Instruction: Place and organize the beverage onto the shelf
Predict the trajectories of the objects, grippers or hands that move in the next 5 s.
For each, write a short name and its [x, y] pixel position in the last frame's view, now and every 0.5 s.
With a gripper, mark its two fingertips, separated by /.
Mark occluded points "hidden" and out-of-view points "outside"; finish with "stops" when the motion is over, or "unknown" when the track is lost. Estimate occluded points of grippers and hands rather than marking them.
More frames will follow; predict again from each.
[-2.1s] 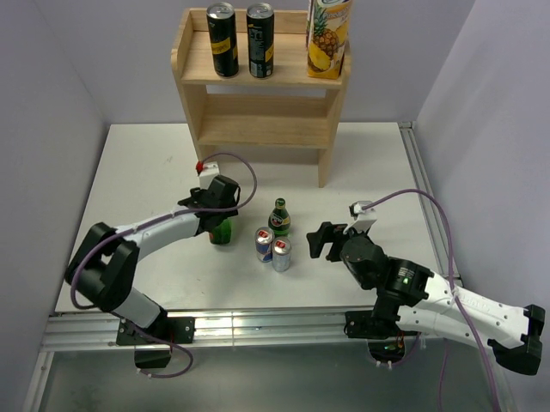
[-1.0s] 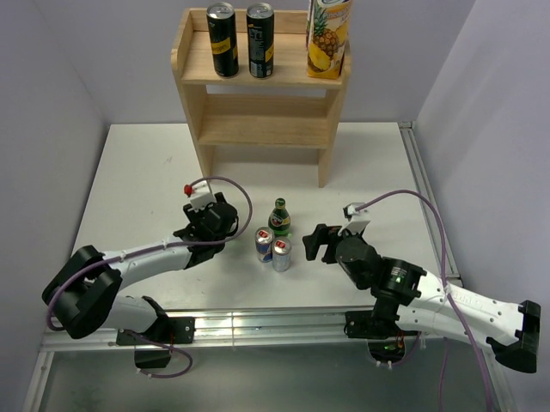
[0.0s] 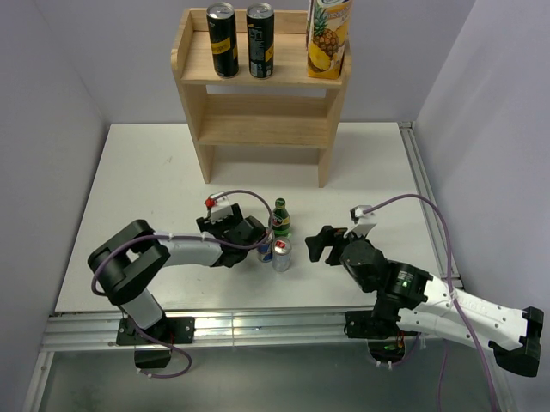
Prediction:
green glass bottle: hidden [215, 211] [209, 209] hidden hidden hidden hidden hidden hidden hidden [213, 110]
robot's left gripper: [208, 226]/[229, 217] [207, 224]/[227, 214] [201, 226]/[223, 218] [207, 188]/[231, 185] [208, 131]/[233, 128] [207, 130]/[231, 127] [204, 126]/[228, 122] [201, 121]/[224, 115] [198, 121]/[226, 112] [200, 120]/[229, 111] [202, 121]/[232, 115]

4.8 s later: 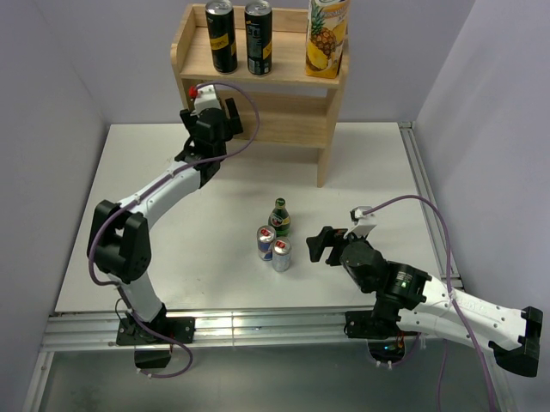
silver Red Bull can: [281, 254] [281, 254] [281, 254] [281, 254] [281, 254] [283, 254] [290, 253] [296, 252] stops
robot's left gripper: [202, 122]/[231, 115] [202, 116]/[233, 111] [198, 150]/[228, 149] [219, 206]/[247, 209] [234, 245]/[258, 251] [247, 244]/[273, 250] [259, 234]/[285, 240] [264, 230]/[279, 233] [248, 224]/[265, 226] [258, 138]/[279, 140] [292, 119]/[310, 124]
robot's right gripper: [308, 239]/[334, 238] [308, 240]/[334, 238] [296, 236]/[323, 231] [277, 227]/[305, 221] [290, 228]/[317, 224] [293, 229]/[320, 226] [295, 232]/[322, 229] [294, 235]/[320, 231] [292, 234]/[319, 230] [292, 234]/[318, 230] [298, 232]/[324, 229]

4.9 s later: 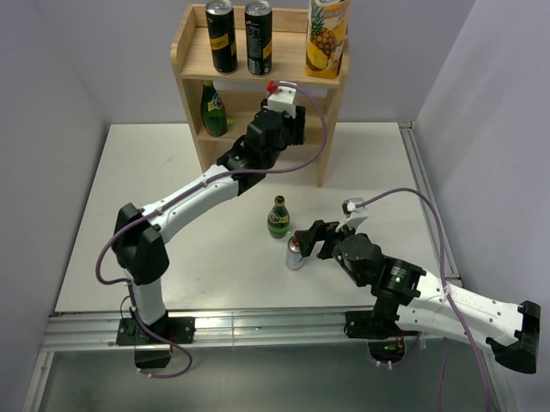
robot's left gripper: [286, 115]/[304, 120] [299, 122]/[316, 127] [308, 116]/[325, 121] [309, 115]/[327, 120] [306, 114]/[328, 119] [306, 115]/[328, 120] [306, 124]/[327, 131] [303, 129]/[324, 138] [285, 148]/[308, 158] [276, 223]/[295, 239] [280, 252]/[298, 268]
robot's right gripper: [297, 231]/[323, 228] [301, 234]/[327, 231] [303, 236]/[329, 233] [303, 237]/[329, 235] [303, 238]/[329, 235] [303, 238]/[329, 235] [303, 238]/[328, 235] [302, 238]/[327, 236] [302, 238]/[328, 236] [308, 234]/[334, 233] [313, 226]/[341, 225]

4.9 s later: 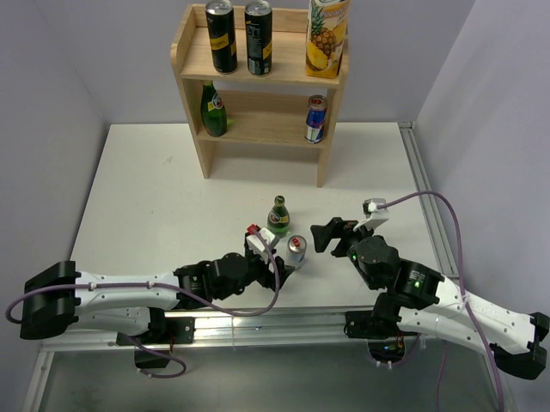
silver Red Bull can: [296, 252] [296, 252] [297, 251] [296, 246] [292, 238] [286, 184] hidden hidden hidden hidden hidden
robot's left gripper: [276, 251]/[294, 267] [282, 254]/[301, 268] [289, 250]/[308, 261] [290, 238]/[308, 247] [292, 235]/[308, 242] [289, 193]/[308, 200] [281, 97]/[302, 102] [286, 105]/[305, 111] [285, 121]/[303, 127] [288, 115]/[306, 120] [288, 115]/[306, 119]

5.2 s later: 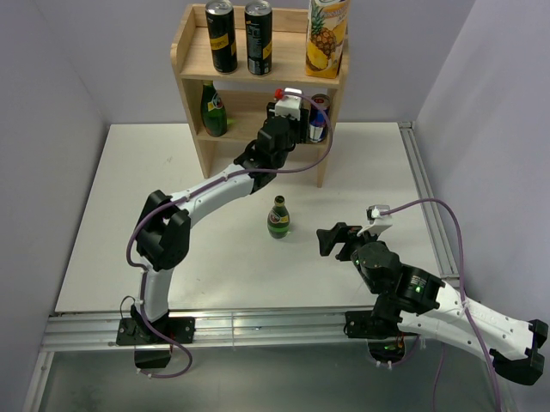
green glass bottle: [278, 218] [278, 218] [278, 218] [278, 218] [278, 218] [278, 218] [279, 218] [280, 218] [280, 218] [277, 216] [267, 198]
robot's left gripper: [287, 114]/[305, 118] [284, 110]/[309, 114] [279, 113]/[307, 117] [266, 121]/[297, 126] [253, 150]/[283, 158] [258, 202]/[283, 216] [269, 213]/[293, 227] [270, 213]/[294, 225] [271, 215]/[294, 225] [274, 211]/[293, 219] [261, 207]/[282, 214]

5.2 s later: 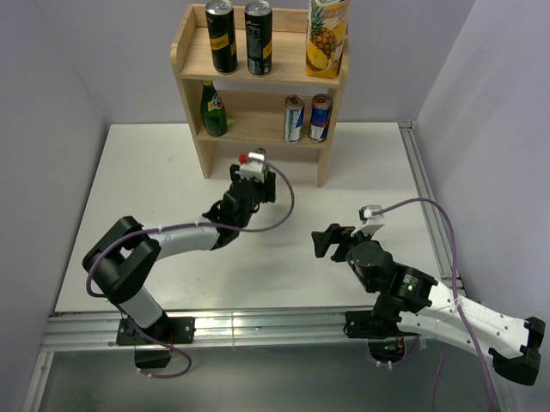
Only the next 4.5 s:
green glass bottle: [259, 174] [252, 137] [250, 116] [248, 111] [244, 109] stops
robot's left gripper: [252, 173]/[274, 178] [242, 127]/[266, 130] [242, 118]/[266, 121] [242, 112]/[265, 114] [233, 110]/[257, 111] [233, 110]/[257, 111] [230, 106]/[259, 107] [227, 104]/[258, 104] [225, 112]/[256, 113] [219, 125]/[250, 125]

